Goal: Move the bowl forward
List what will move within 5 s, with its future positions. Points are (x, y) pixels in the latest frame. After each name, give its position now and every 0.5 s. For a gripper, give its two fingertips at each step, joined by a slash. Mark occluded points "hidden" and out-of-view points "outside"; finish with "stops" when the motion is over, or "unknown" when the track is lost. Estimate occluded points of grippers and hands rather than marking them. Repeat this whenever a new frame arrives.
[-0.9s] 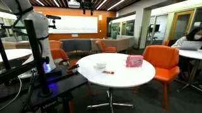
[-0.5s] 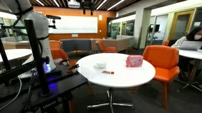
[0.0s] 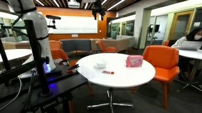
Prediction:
white bowl: (101, 64) (101, 64) (101, 64) (101, 64) (101, 64) (102, 63) (101, 63) (96, 63) (92, 63) (90, 63) (90, 63)
gripper: (102, 20)/(96, 20) (109, 42)/(103, 39) (114, 53)/(107, 49) (112, 61)/(105, 57) (110, 65)/(104, 61) (109, 65)/(106, 63) (108, 62)/(107, 62) (103, 58)/(103, 58) (97, 62)/(96, 62) (96, 62)/(95, 62) (99, 61)/(95, 60)

